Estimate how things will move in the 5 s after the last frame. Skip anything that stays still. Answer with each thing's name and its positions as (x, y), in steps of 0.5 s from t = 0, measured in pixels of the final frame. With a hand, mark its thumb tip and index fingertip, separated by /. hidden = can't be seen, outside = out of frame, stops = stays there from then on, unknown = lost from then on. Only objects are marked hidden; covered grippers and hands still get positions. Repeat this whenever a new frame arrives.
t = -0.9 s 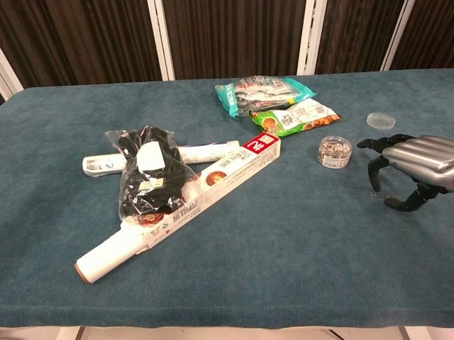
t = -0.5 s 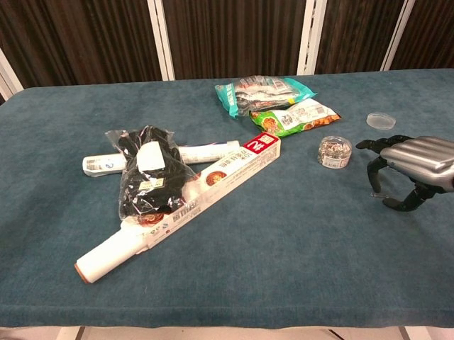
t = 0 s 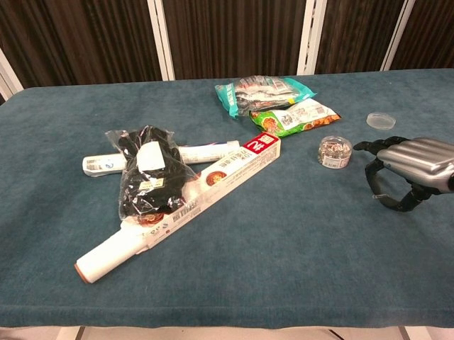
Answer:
metal paper clip: (381, 196) (383, 197) (367, 161) (346, 137) (336, 145) stops
right robot hand: (381, 199)/(378, 195) (382, 200)/(379, 195) (366, 163)/(364, 159) (345, 139)/(344, 136) (343, 142)/(339, 137) (355, 141)/(349, 134) (391, 153)/(385, 146) (402, 167)/(398, 160) (396, 172)/(392, 167) (394, 173)/(390, 168) (392, 171)/(390, 167)

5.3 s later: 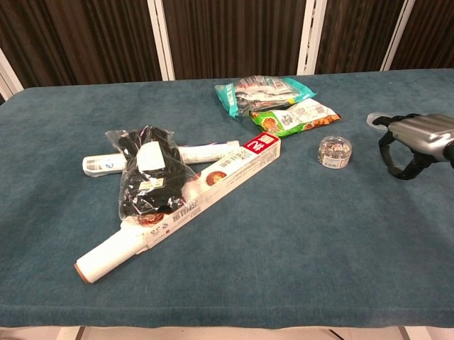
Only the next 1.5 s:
metal paper clip: (394, 167) (371, 149) (342, 141) (337, 147)
right robot hand: (391, 169)/(390, 165) (368, 151)/(367, 147) (344, 140)/(341, 135) (344, 143)/(339, 136)

